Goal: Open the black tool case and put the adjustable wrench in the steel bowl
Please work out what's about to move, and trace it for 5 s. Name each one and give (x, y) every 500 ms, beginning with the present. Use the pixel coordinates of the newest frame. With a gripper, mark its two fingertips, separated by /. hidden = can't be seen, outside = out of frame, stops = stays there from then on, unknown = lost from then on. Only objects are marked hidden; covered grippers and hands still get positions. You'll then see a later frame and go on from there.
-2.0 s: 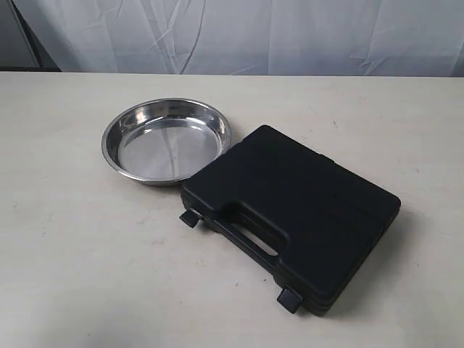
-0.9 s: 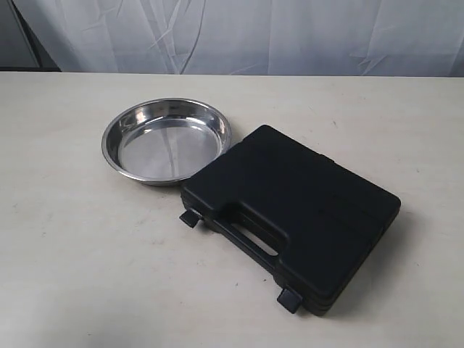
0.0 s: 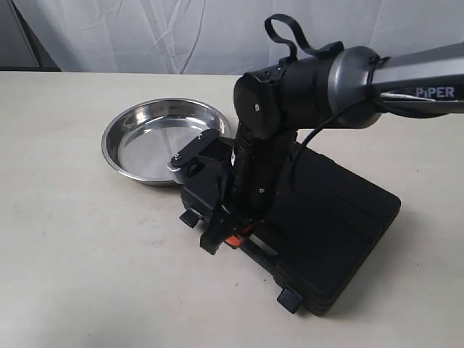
black tool case: (291, 216) (291, 216) (291, 216) (285, 217) (279, 218) (268, 221) (265, 235) (278, 242) (276, 239) (278, 239) (279, 232)
round steel bowl: (167, 141) (167, 141) (167, 141) (166, 141) (164, 140) (157, 137) (154, 135) stops
robot's right gripper: (205, 242)/(220, 224) (208, 251)/(223, 235) (209, 243)/(218, 235) (206, 230)/(215, 221) (194, 238)/(204, 230) (197, 251)/(204, 240) (186, 265)/(196, 256) (194, 274)/(204, 266) (191, 269)/(200, 261) (191, 267)/(201, 258) (193, 243)/(202, 234)

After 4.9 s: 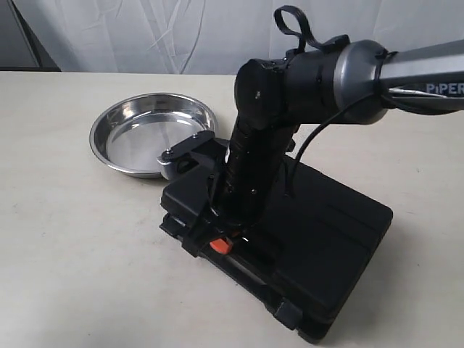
black tool case: (277, 235) (286, 222) (313, 186) (303, 209) stops
robot's right gripper: (191, 253)/(200, 244) (238, 143)/(246, 134) (303, 52)/(303, 52) (286, 81)/(286, 81) (224, 159)/(224, 159) (263, 242)/(263, 242) (287, 152)/(287, 152) (261, 231)/(261, 231) (252, 204)/(275, 187) (251, 235)/(271, 214) (253, 241)/(263, 229)

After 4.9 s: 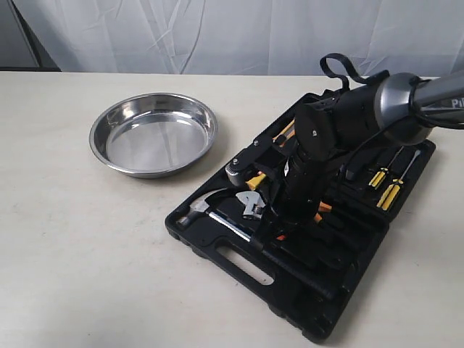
round steel bowl: (154, 135) (154, 135) (154, 135) (154, 135) (154, 135) (154, 135) (154, 135) (156, 137) (161, 141) (167, 146) (169, 146)
black-handled adjustable wrench: (288, 229) (285, 224) (282, 219) (268, 192) (246, 151) (203, 125) (164, 111) (154, 121) (160, 134) (170, 144) (171, 149)
robot's right gripper: (254, 240)/(264, 229) (244, 232)/(255, 222) (243, 225)/(254, 214) (243, 215)/(255, 204) (216, 157)/(228, 147) (161, 108)/(172, 99) (122, 100)/(132, 91) (126, 112)/(137, 104) (128, 126)/(139, 119) (138, 138)/(150, 132) (140, 140)/(155, 133)

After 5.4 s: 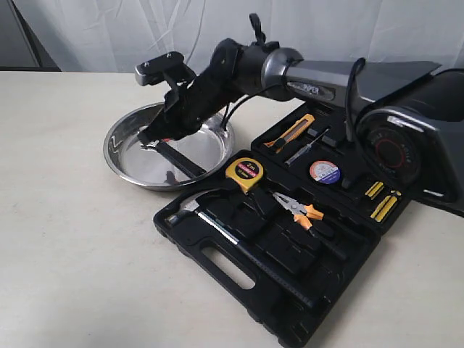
robot's right gripper: (140, 127)/(141, 126) (163, 104)/(163, 104) (250, 49)/(250, 49) (282, 146)/(282, 146) (406, 101)/(406, 101) outside outside stops

